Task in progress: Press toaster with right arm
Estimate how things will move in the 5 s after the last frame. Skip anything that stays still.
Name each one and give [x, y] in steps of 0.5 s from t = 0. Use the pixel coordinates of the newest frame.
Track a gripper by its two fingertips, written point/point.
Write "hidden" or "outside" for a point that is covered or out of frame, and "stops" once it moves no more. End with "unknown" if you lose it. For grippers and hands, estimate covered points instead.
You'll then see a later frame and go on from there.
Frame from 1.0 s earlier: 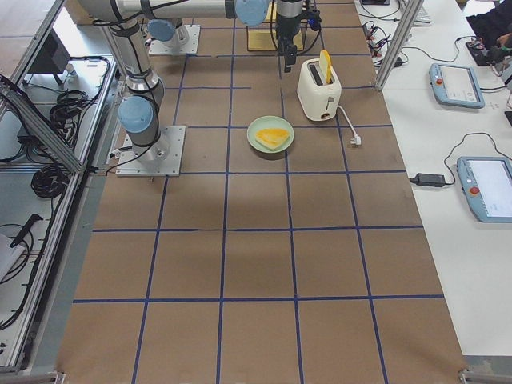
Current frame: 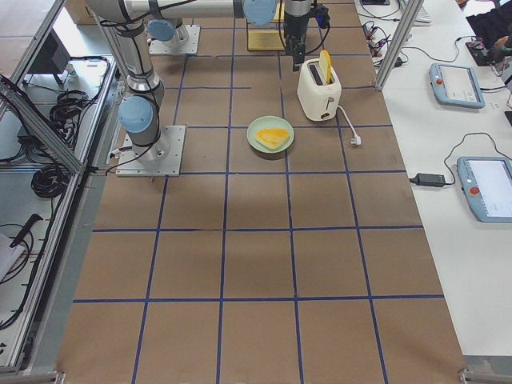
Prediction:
robot gripper: [296, 70]/[289, 55] [310, 76]/[304, 64] [324, 81]/[320, 74] [334, 85]/[332, 81] [334, 87]/[332, 84] [333, 89]/[333, 87] [332, 93]/[332, 90] [331, 97]/[331, 95] [330, 102]/[330, 99] [329, 106]/[329, 104] [329, 110]/[329, 107]

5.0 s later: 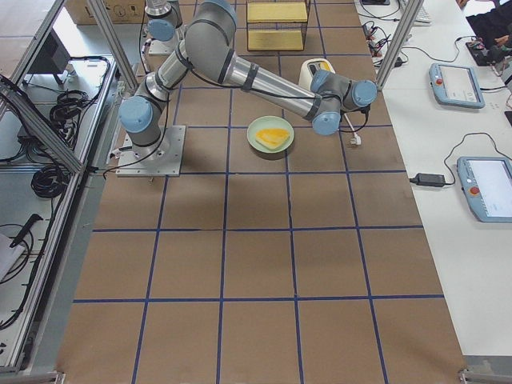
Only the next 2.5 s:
robot gripper: [329, 110]/[329, 108] [333, 100]/[333, 96] [353, 87]/[346, 77] [336, 68]/[325, 53] [310, 65]/[299, 49] [284, 69]/[276, 53]

